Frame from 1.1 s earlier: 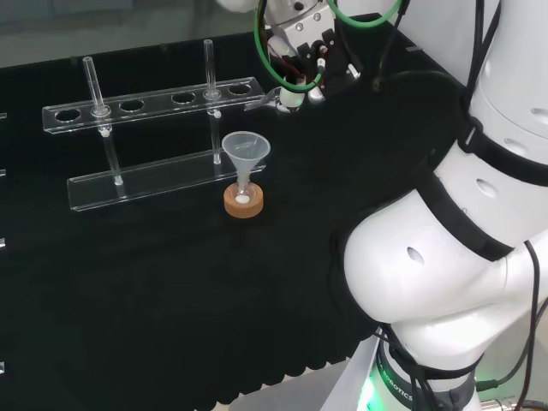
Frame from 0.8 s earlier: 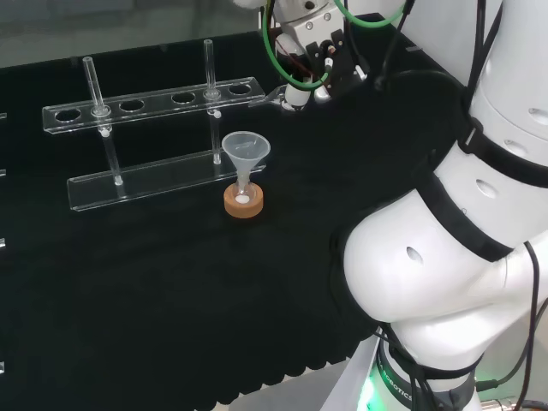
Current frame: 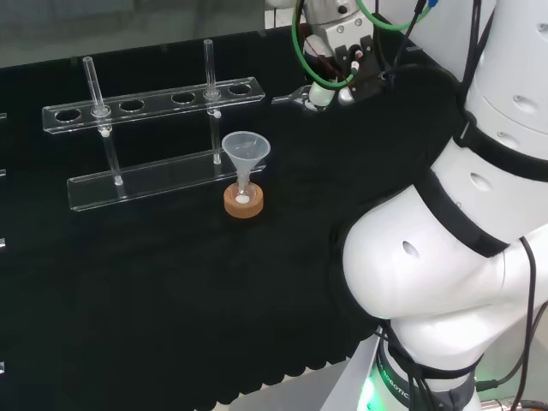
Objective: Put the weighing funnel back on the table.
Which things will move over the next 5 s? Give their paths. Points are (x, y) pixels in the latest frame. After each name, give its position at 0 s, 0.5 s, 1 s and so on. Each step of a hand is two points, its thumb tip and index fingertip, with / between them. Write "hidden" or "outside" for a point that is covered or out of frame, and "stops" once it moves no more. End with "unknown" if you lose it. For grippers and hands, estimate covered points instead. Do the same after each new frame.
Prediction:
glass weighing funnel: (301, 98) (318, 98) (314, 124) (315, 133) (311, 143) (309, 148) (308, 150) (306, 152) stops
five-fingered robot hand: (313, 106)/(309, 87) (330, 106)/(326, 88) (325, 130)/(322, 114) (327, 139)/(323, 123) (322, 149)/(318, 133) (319, 154)/(316, 138) (319, 156)/(314, 140) (315, 158)/(311, 142) (312, 160)/(308, 144) (312, 157)/(310, 140) (313, 146)/(314, 127)

